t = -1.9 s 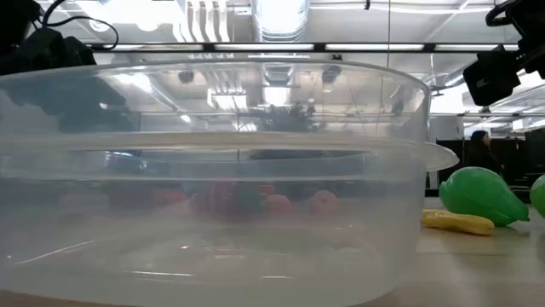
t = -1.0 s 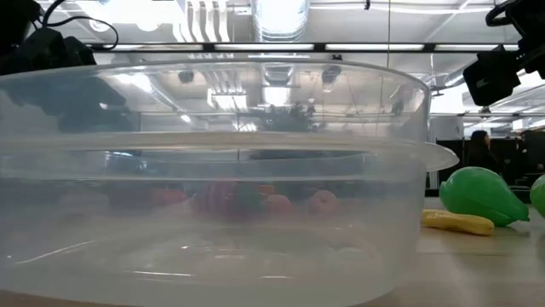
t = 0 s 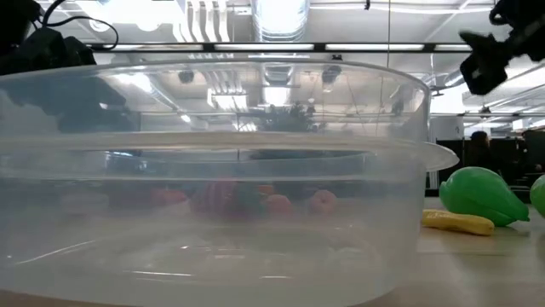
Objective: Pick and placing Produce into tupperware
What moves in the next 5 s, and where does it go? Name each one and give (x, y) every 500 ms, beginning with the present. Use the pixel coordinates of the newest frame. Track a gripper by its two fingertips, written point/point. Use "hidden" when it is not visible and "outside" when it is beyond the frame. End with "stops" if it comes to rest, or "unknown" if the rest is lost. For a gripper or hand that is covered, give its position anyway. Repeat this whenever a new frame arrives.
clear plastic tupperware: (198, 183) (198, 183) (198, 183) (198, 183) (198, 183) (198, 183) (198, 183) (198, 182) (198, 182) (288, 184) (355, 186)
robot's left gripper: (129, 132)/(123, 114) (147, 55)/(140, 23) (142, 27)/outside (148, 20)/outside (181, 24)/(185, 7) (214, 72)/(218, 71) (224, 127)/(226, 124) (244, 158)/(245, 156) (251, 174)/(251, 173) (257, 180)/(259, 180) (258, 185)/(260, 185)
robot's right gripper: outside/(459, 36) outside outside outside outside/(436, 20) outside/(435, 29) (439, 6)/(435, 36) (438, 21)/(438, 50) stops

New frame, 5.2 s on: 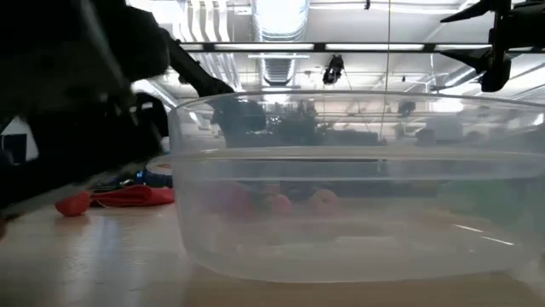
clear plastic tupperware: (370, 186) (399, 187) stops
orange toy carrot: (259, 192) (259, 192) (257, 190) (245, 171) (226, 122) (237, 81) (267, 46) (303, 33) (329, 80) (336, 151) (348, 174)
robot's left gripper: (257, 189)/(260, 189) (259, 188)/(261, 188) (248, 185)/(249, 185) (226, 154)/(228, 153) (208, 130)/(211, 127) (222, 90)/(225, 82) (246, 59)/(249, 46) (261, 65)/(265, 48) (295, 110)/(308, 92) (291, 177)/(305, 167) (307, 181)/(332, 165)
robot's right gripper: (438, 24)/(439, 52) (438, 24)/(439, 52) (438, 24)/(439, 52) (438, 24)/(439, 52) (438, 21)/(437, 50) (434, 19)/(432, 50) (433, 11)/(425, 45) (438, 1)/(427, 38) (435, 13)/(426, 50) (434, 19)/(426, 55) (434, 20)/(426, 57)

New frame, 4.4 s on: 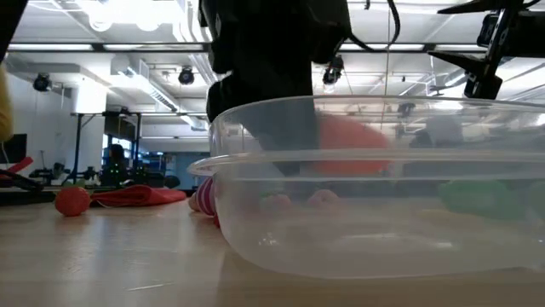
clear plastic tupperware: (399, 187) (397, 187) (395, 187) (394, 187) (394, 187) (394, 187) (394, 187) (393, 186) (390, 186) (387, 185) (383, 185)
orange toy carrot: (334, 147) (346, 169) (358, 192) (348, 198) (342, 197) (341, 197) (341, 197) (340, 197) (339, 197) stops
dark green toy vegetable: (482, 197) (482, 197) (482, 197) (482, 197) (482, 197) (482, 197) (482, 197) (485, 197) (491, 198) (497, 198) (501, 199)
robot's left gripper: (293, 167)/(306, 155) (305, 180)/(325, 168) (325, 118)/(358, 77) outside outside (256, 3)/outside outside outside outside outside (253, 2)/outside
robot's right gripper: (435, 18)/(426, 55) (434, 20)/(426, 56) (442, 9)/(430, 49) outside (438, 63)/(445, 86) (437, 136)/(438, 140) (429, 184)/(427, 179) (423, 177)/(427, 180) (435, 188)/(435, 189) (485, 201)/(458, 200) (453, 203)/(454, 206)

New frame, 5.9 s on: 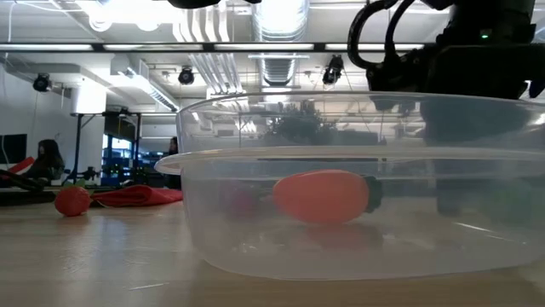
clear plastic tupperware: (374, 185) (346, 184) (337, 183) stops
yellow toy squash: (454, 222) (454, 222) (454, 222) (454, 222) (454, 222) (439, 135) (420, 26) (331, 109) (224, 240) stops
robot's right gripper: (449, 215)/(446, 213) (463, 210)/(451, 215) (482, 215)/(471, 220) (485, 246)/(476, 246) (464, 228)/(462, 227) (447, 132)/(446, 134) outside (423, 89)/(414, 101) (475, 99)/(468, 103) outside outside

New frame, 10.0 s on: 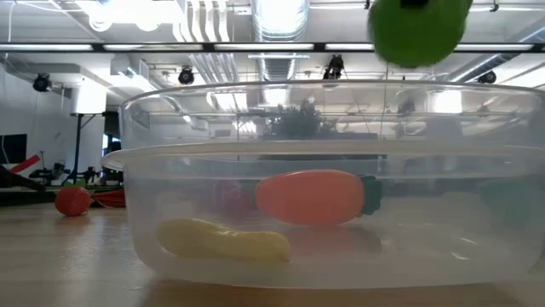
clear plastic tupperware: (337, 183) (351, 183) (363, 183) stops
orange toy carrot: (318, 198) (325, 197) (331, 197) stops
yellow toy squash: (224, 240) (237, 241) (248, 242) stops
light green toy lettuce: (419, 21) (449, 122) (473, 202) stops
dark green toy vegetable: (506, 200) hidden hidden hidden hidden hidden hidden hidden (449, 79) (416, 101) (391, 118)
robot's right gripper: (423, 4)/(414, 61) (437, 136)/(422, 155) (434, 92)/(423, 107) (522, 137)/(508, 128) (520, 153)/(529, 161) (529, 186)/(532, 193) (506, 196)/(510, 202) (515, 202)/(516, 206) (472, 125)/(474, 146) (387, 65)/(390, 109) (389, 91)/(387, 134)

